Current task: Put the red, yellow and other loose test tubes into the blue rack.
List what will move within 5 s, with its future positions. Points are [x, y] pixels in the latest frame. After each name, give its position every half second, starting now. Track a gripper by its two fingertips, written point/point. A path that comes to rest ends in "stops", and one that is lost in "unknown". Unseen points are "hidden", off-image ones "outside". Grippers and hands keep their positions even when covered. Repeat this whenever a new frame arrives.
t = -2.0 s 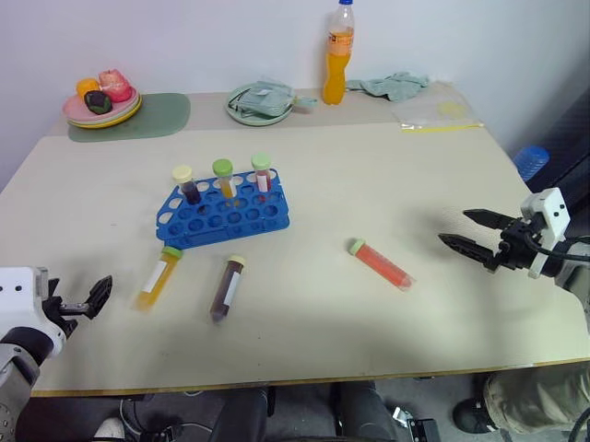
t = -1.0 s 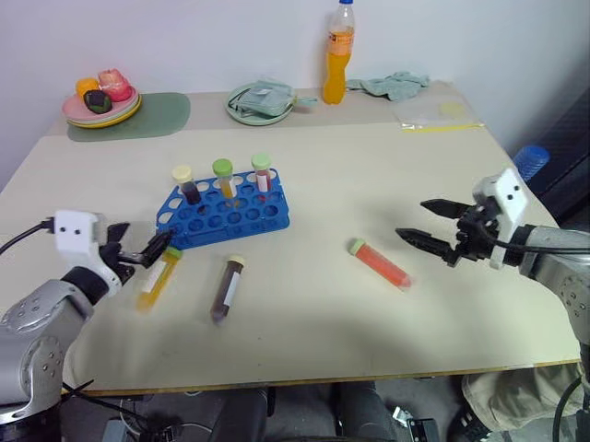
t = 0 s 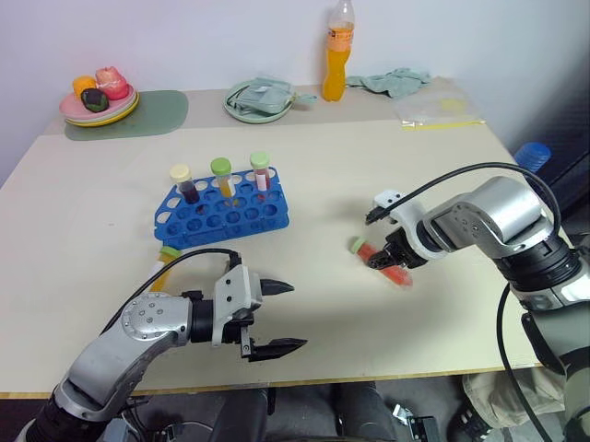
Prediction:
red test tube with light green cap: [382, 264] [315, 213] [263, 173] [260, 179] [256, 185] [255, 187] [259, 201] [259, 201] [259, 201] [262, 200] [272, 199]
yellow test tube with green cap: [158, 279] [156, 280] [154, 280] [151, 282] [148, 284] [148, 284] [148, 284] [148, 284] [148, 284] [151, 269] [174, 203]
left gripper: [295, 289]/[308, 342] [215, 244]/[246, 276] [148, 216]/[193, 229] [157, 224]/[199, 237] [165, 229]/[206, 245] [167, 229]/[207, 244] [169, 229]/[208, 244] [122, 208]/[170, 224] [140, 264]/[157, 280] [143, 262]/[161, 272] [162, 201]/[184, 210]
right gripper: [368, 263]/[383, 250] [302, 211]/[320, 200] [251, 170]/[271, 163] [248, 174]/[267, 168] [244, 179]/[263, 172] [243, 183]/[262, 176] [236, 193]/[262, 173] [260, 195]/[289, 165] [271, 267]/[281, 219] [269, 277]/[278, 228] [268, 279]/[278, 231]

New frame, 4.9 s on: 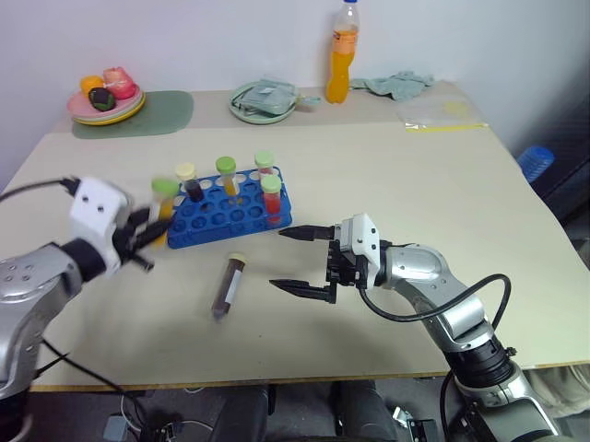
yellow test tube with green cap: [162, 211] [219, 169] [231, 195] [231, 202] [230, 208] stops
dark brown test tube with cream cap: [229, 287] [229, 287] [229, 287] [227, 288] [226, 289] [226, 289] [232, 289] [219, 261] [201, 226] [188, 198] [189, 199]
left gripper: [150, 209]/[172, 221] [208, 167]/[232, 168] [220, 191]/[240, 194] [211, 180]/[245, 190] [202, 170]/[250, 185] [208, 250]/[242, 257] [224, 276]/[244, 283] [212, 251]/[230, 257] [191, 217]/[211, 222] [178, 192]/[198, 195] [178, 196]/[200, 199]

